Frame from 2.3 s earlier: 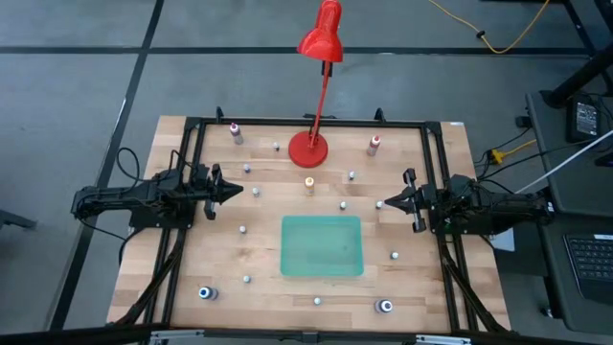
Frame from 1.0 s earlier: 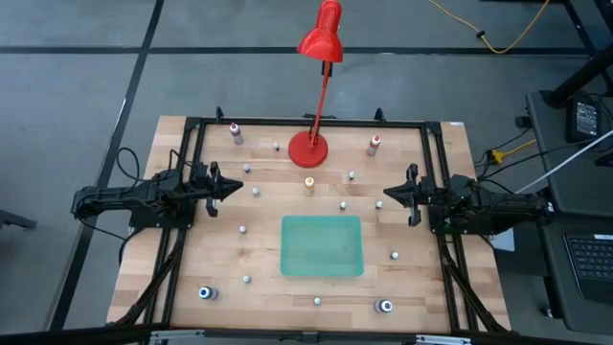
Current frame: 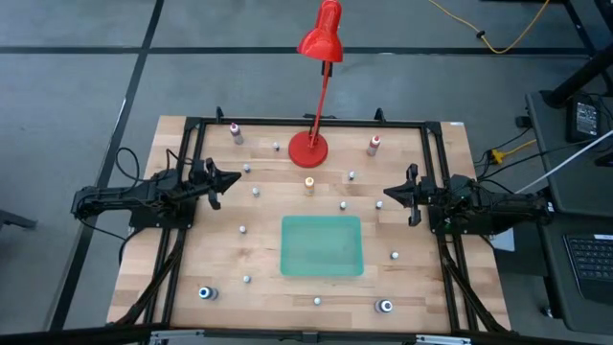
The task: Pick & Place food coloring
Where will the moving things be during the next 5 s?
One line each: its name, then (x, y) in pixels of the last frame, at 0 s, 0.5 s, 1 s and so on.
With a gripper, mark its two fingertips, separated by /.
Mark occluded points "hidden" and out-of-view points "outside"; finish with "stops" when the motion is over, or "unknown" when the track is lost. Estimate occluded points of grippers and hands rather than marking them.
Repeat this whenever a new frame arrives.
small white-capped food coloring bottle: (256, 192) (256, 192) (256, 192) (256, 192) (256, 192) (256, 192) (256, 192) (256, 192) hidden hidden (284, 190)
robot's left gripper: (242, 175)/(242, 175) (238, 170)/(238, 171) (243, 166)/(244, 171) (250, 169)/(252, 180) (250, 174)/(254, 188) (252, 182)/(256, 195) (253, 186)/(257, 197) (255, 188)/(259, 197) (256, 187)/(259, 194) (257, 187)/(258, 190) (275, 184)/(276, 187)
robot's right gripper: (384, 191)/(384, 191) (389, 190)/(389, 189) (387, 185)/(387, 176) (374, 181)/(374, 171) (368, 184)/(368, 173) stops

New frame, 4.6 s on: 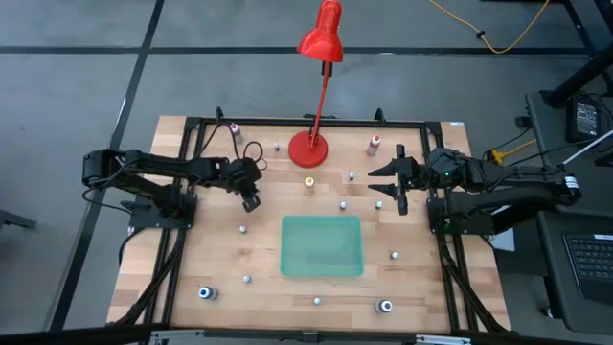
small white-capped food coloring bottle: hidden (284, 190) (290, 208) (295, 230) hidden hidden hidden hidden hidden hidden hidden
robot's left gripper: (258, 188)/(259, 191) (280, 185)/(281, 188) (290, 204)/(290, 208) (292, 227)/(292, 230) (308, 235)/(308, 239) (305, 238)/(305, 241) (304, 235)/(304, 239) (301, 229)/(301, 232) (301, 230)/(301, 233) (297, 227)/(298, 234) (298, 217)/(300, 227)
robot's right gripper: (368, 186)/(368, 175) (368, 186)/(368, 175) (368, 186)/(368, 175) (369, 191)/(368, 181) (371, 201)/(369, 190) (373, 205)/(370, 194) stops

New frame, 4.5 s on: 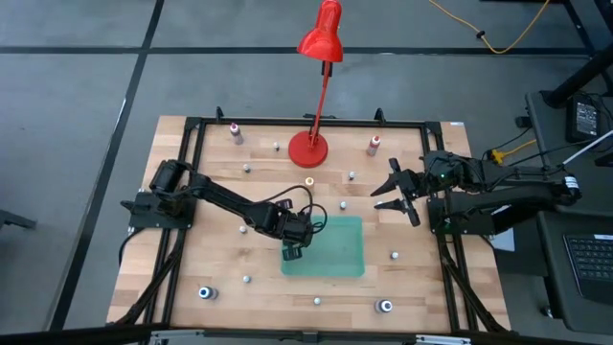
small white-capped food coloring bottle: (242, 229) hidden hidden hidden hidden hidden hidden hidden (301, 229) (317, 239) hidden
robot's left gripper: (297, 227)/(298, 234) (298, 217)/(300, 227) (245, 214)/(250, 224) (236, 221)/(243, 233) (240, 222)/(247, 234) (242, 224)/(246, 232) (248, 229)/(250, 232) (275, 224)/(276, 227) (300, 230)/(301, 233) (301, 245)/(302, 249) (295, 242)/(297, 245)

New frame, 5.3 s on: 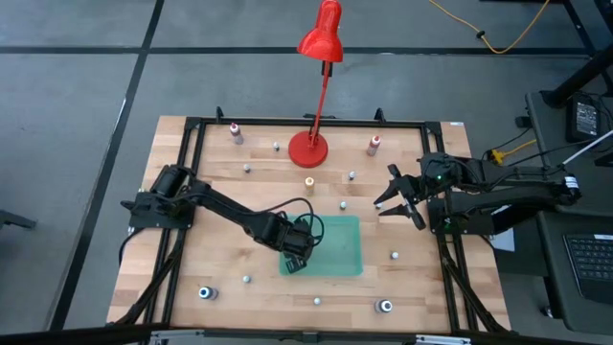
robot's left gripper: (297, 242)/(298, 246) (295, 241)/(298, 248) (291, 238)/(294, 246) (251, 255)/(256, 263) (237, 268)/(244, 279) (243, 274)/(251, 287) (245, 273)/(253, 285) (248, 274)/(251, 278) (258, 279)/(260, 282) (282, 262)/(283, 266) (294, 246)/(295, 250)

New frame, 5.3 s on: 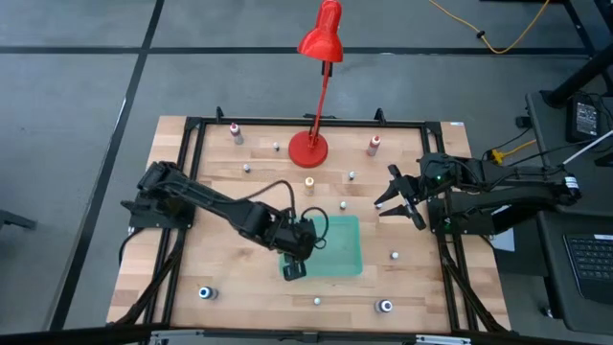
robot's left gripper: (305, 247)/(305, 252) (300, 256)/(301, 260) (295, 258)/(295, 262) (297, 258)/(297, 262) (295, 260)/(296, 267) (306, 260)/(307, 267) (320, 283)/(320, 292) (324, 289)/(323, 298) (317, 305)/(314, 320) (319, 295)/(316, 311) (320, 293)/(317, 309)

